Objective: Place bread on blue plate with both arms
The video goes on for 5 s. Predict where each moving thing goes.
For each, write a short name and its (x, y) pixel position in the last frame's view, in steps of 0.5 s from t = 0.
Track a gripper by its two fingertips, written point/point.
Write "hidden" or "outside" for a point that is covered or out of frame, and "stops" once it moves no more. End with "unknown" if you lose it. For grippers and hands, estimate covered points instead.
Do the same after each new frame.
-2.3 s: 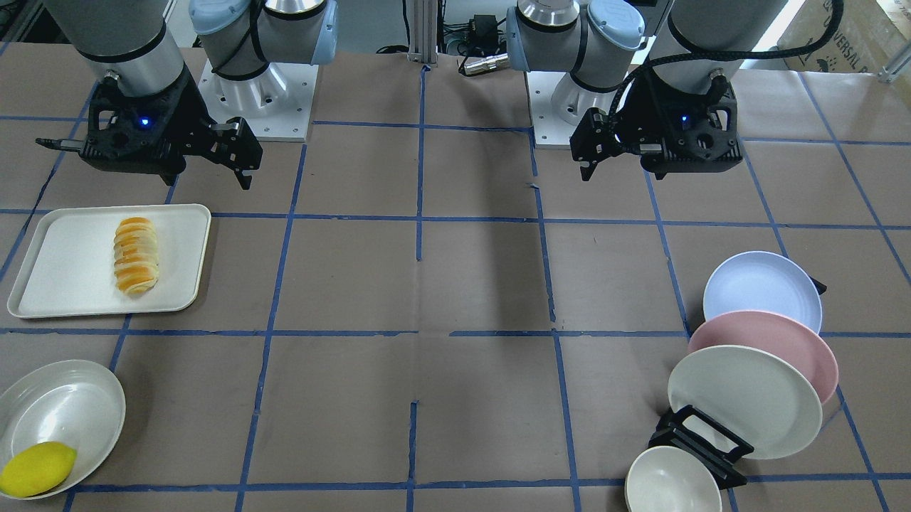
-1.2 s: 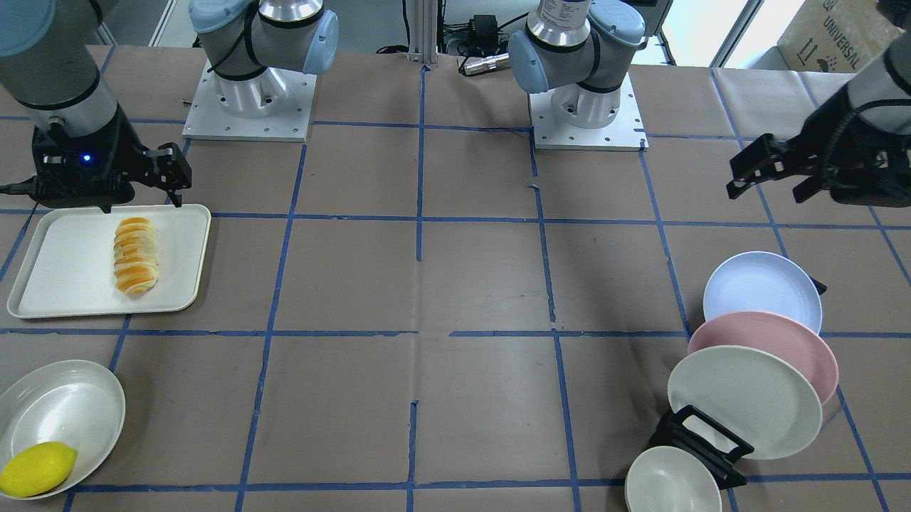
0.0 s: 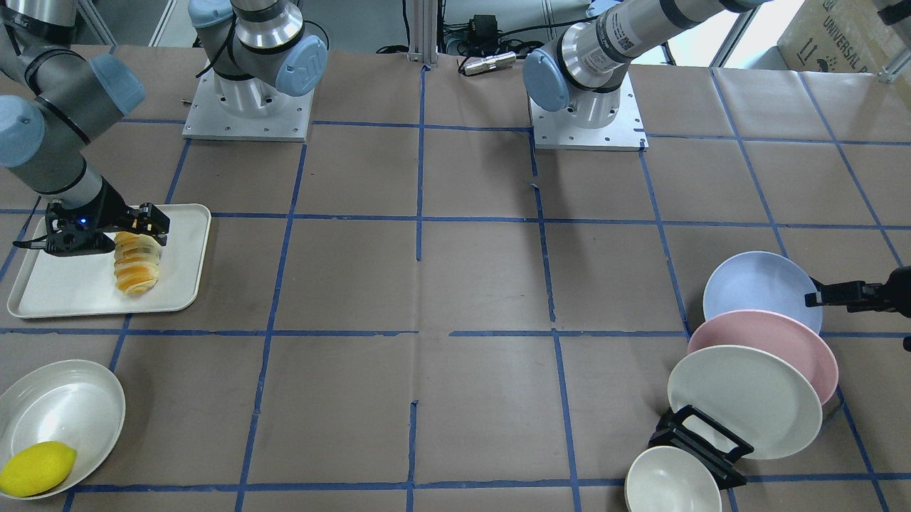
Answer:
striped bread roll: (135, 255) (135, 255) (135, 256) (134, 256) (134, 256) (153, 236) (173, 213) (208, 197) (252, 185) (287, 194) (314, 223)
blue plate: (763, 303) (763, 303) (764, 303) (766, 304) (768, 306) (768, 275) (768, 241) (698, 228) (578, 231) (496, 253) (448, 293)
robot's left gripper: (845, 304)/(807, 299) (826, 322)/(789, 316) (817, 323)/(785, 318) (802, 323)/(793, 321) (813, 322)/(810, 321) (823, 302)/(821, 301) (817, 246)/(815, 245) (756, 201)/(753, 201) (640, 219)/(636, 218) (522, 281)/(519, 280) (471, 329)/(467, 327)
robot's right gripper: (166, 241)/(115, 245) (162, 244)/(113, 248) (159, 247)/(119, 251) (155, 249)/(127, 252) (140, 248)/(132, 249) (126, 223)/(119, 224) (184, 191)/(176, 191) (230, 179)/(223, 179) (273, 165)/(265, 165) (281, 165)/(274, 165) (301, 179)/(294, 179)

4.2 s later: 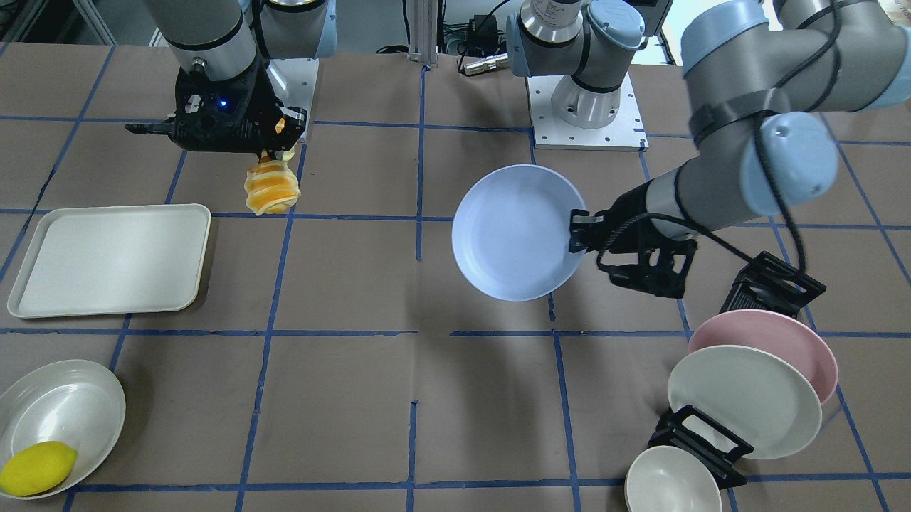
striped bread roll: (273, 179) (300, 208) (327, 236) (352, 271) (376, 308) (389, 321) (401, 332) (401, 335) (393, 333) stops
blue plate: (521, 232) (474, 272) (426, 312) (412, 330) (414, 336) stops
robot's left gripper: (581, 245)/(577, 244) (491, 309)/(487, 307) (462, 337)/(458, 336) (470, 349)/(451, 341) (568, 322)/(512, 308) (641, 251)/(574, 242) (648, 212)/(578, 204) (651, 204)/(582, 199) stops
robot's right gripper: (279, 164)/(272, 164) (287, 167)/(280, 167) (322, 203)/(315, 203) (354, 258)/(347, 258) (379, 289)/(373, 289) (406, 313)/(400, 313) (409, 319)/(401, 318) (426, 318)/(380, 316) (412, 340)/(352, 340) (309, 325)/(235, 329) (270, 282)/(193, 284)

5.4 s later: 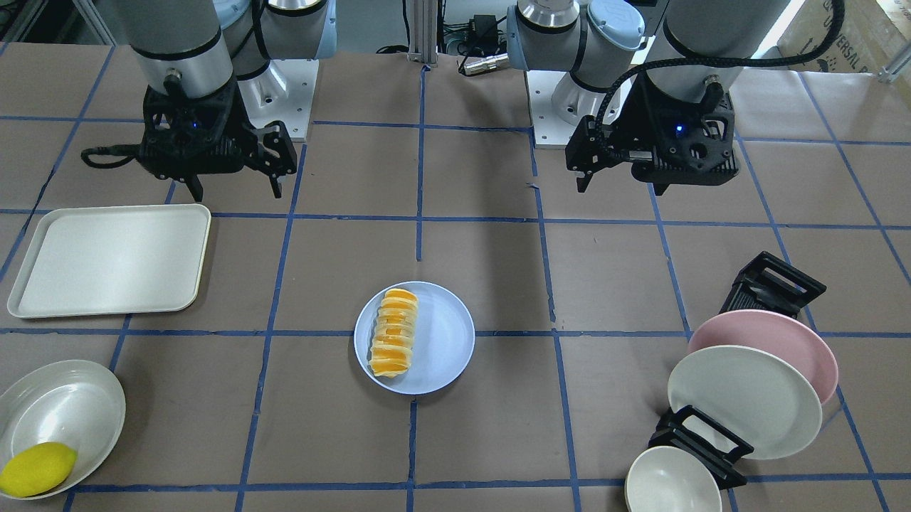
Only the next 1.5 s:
robot's right gripper: (277, 200)/(205, 203) (277, 168)/(208, 166) (261, 154)/(190, 151) (262, 153)/(190, 150)

